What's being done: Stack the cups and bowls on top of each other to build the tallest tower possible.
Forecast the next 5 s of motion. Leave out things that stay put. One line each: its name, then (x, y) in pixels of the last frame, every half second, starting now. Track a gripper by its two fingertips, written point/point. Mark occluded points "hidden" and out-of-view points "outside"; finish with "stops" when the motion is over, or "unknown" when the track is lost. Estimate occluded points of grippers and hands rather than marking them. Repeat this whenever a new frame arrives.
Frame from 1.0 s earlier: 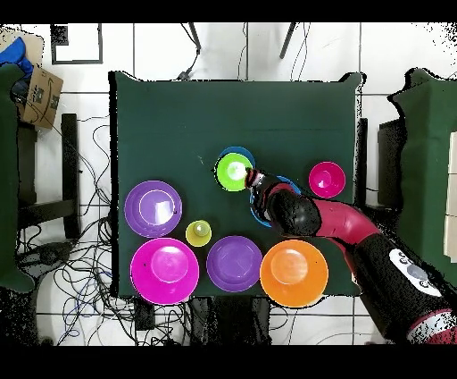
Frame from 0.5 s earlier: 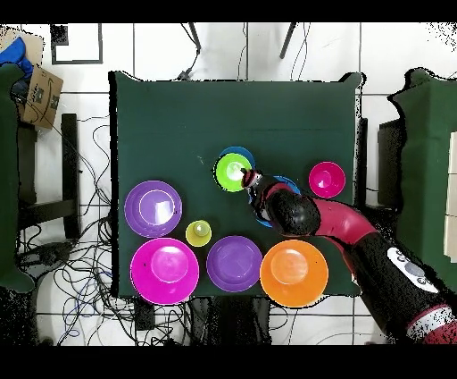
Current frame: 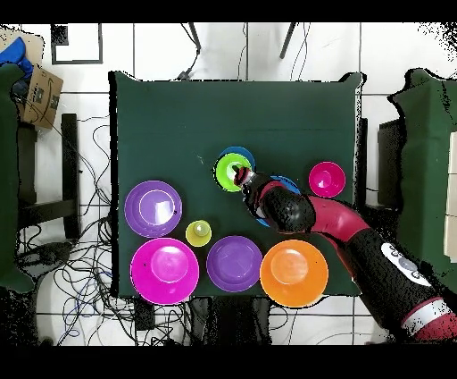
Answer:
gripper: (236, 167)/(247, 172) (234, 165)/(244, 170) (234, 165)/(244, 170) (238, 165)/(249, 170) (248, 163)/(261, 168) (256, 163)/(270, 167) (269, 169)/(283, 173) (280, 175)/(294, 180) (286, 183)/(300, 188) (293, 181)/(307, 186) (296, 177)/(310, 183)

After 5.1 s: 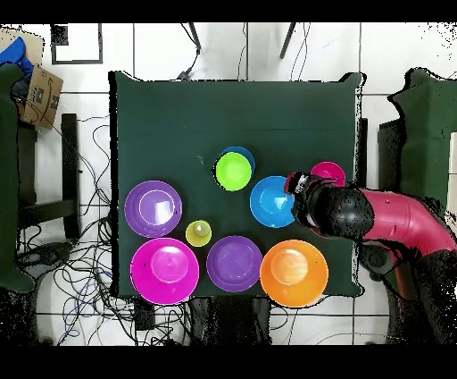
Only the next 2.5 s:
gripper: (296, 177)/(310, 183) (294, 178)/(308, 184) (293, 181)/(306, 189) (305, 178)/(316, 189) (315, 173)/(326, 184) (308, 176)/(321, 185)

